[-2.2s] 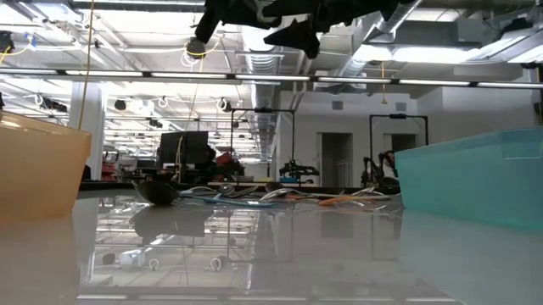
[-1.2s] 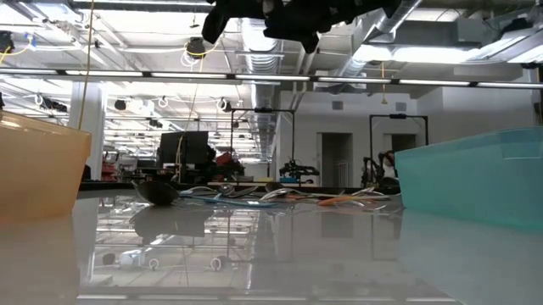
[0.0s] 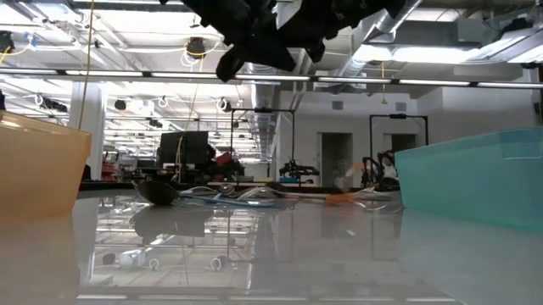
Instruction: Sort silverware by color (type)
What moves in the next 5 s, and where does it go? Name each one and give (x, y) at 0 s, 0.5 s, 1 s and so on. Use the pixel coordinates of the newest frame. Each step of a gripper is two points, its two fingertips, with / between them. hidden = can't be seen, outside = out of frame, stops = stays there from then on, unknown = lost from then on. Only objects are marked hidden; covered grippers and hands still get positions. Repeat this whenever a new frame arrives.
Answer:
silver metal spoon: (368, 193) (370, 193) (371, 193) (372, 193) (372, 193) (370, 193) (363, 193) (361, 193) (358, 193) (356, 193) (357, 160)
robot's left gripper: (294, 67)/(294, 67) (296, 53)/(296, 53) (299, 35)/(301, 31) (290, 1)/outside (289, 5)/outside (285, 12)/(287, 6) (284, 13)/(286, 8) stops
robot's right gripper: (271, 39)/(271, 44) (353, 120)/(352, 121) (368, 151)/(364, 151) (369, 176)/(366, 176) (373, 188)/(370, 191) (370, 204)/(366, 204) (345, 192)/(347, 190) (360, 195)/(354, 193) (364, 205)/(359, 203) (363, 203)/(363, 203) (356, 192)/(355, 192)

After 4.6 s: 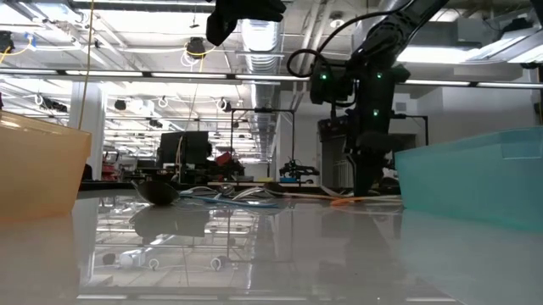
silver metal spoon: (356, 193) (357, 151) (359, 110) (373, 66) (464, 52) (514, 103) hidden hidden hidden hidden hidden
robot's left gripper: (282, 17)/(284, 11) (282, 16)/(284, 11) outside outside outside stops
robot's right gripper: (363, 203)/(363, 203) (351, 188)/(351, 188) (339, 147)/(339, 147) (362, 71)/(362, 71) (457, 42)/(457, 42) (540, 97)/(540, 98) outside outside outside (454, 62)/(444, 75) (308, 33)/(308, 45)

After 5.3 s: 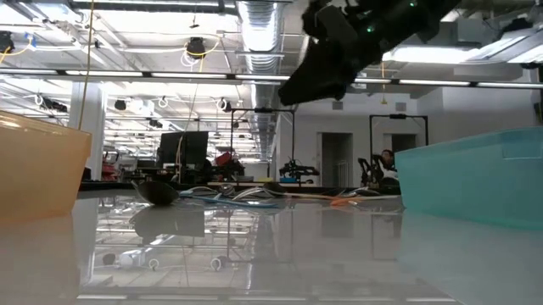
dark metal spoon: (284, 190) (284, 190) (284, 190) (285, 189) (287, 188) (275, 156) (270, 105) (285, 68) hidden hidden hidden
robot's right gripper: (279, 96)/(283, 103) (253, 150)/(262, 148) (272, 175)/(277, 171) (279, 196)/(281, 187) (282, 195)/(283, 194) (269, 155)/(269, 155) (258, 55)/(258, 55) outside outside outside outside

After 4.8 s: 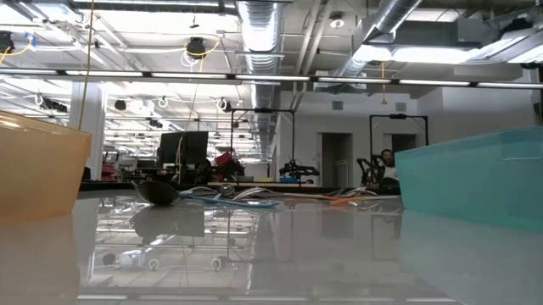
robot's left gripper: outside outside outside outside outside outside (201, 30)/(205, 27) (219, 96)/(217, 96) (215, 166)/(208, 168) (211, 204)/(203, 207) (208, 209)/(207, 209)

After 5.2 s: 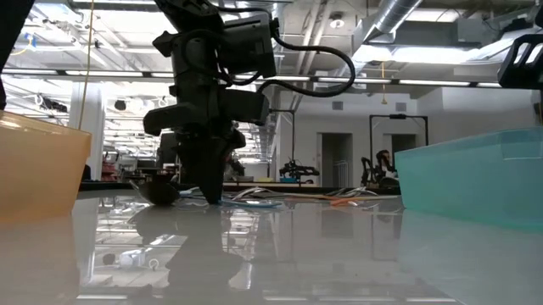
large metal spoon: (165, 192) (187, 193) (186, 194) (186, 194) (186, 194) (186, 194) (196, 194) (204, 170) (221, 114) (234, 69) hidden
dark metal fork: (161, 194) (176, 195) (180, 195) (180, 195) (180, 195) (180, 195) (184, 195) (230, 199) (308, 201) (370, 202) (370, 202)
blue plastic utensil: (235, 201) (250, 200) (256, 200) (256, 200) (256, 200) (256, 200) (256, 200) (248, 195) (255, 200) (262, 204) (266, 204)
robot's left gripper: (212, 208)/(212, 208) (250, 158)/(250, 158) (254, 116)/(254, 116) (222, 178)/(220, 180) (234, 181)/(232, 183) (222, 203)/(221, 205) (219, 205)/(219, 205) (241, 171)/(241, 171) (271, 95)/(271, 95) (272, 43)/(272, 43) outside
robot's right gripper: outside outside outside outside outside outside outside (511, 54)/(501, 65) (392, 25)/(390, 33) (327, 6)/(327, 11) outside

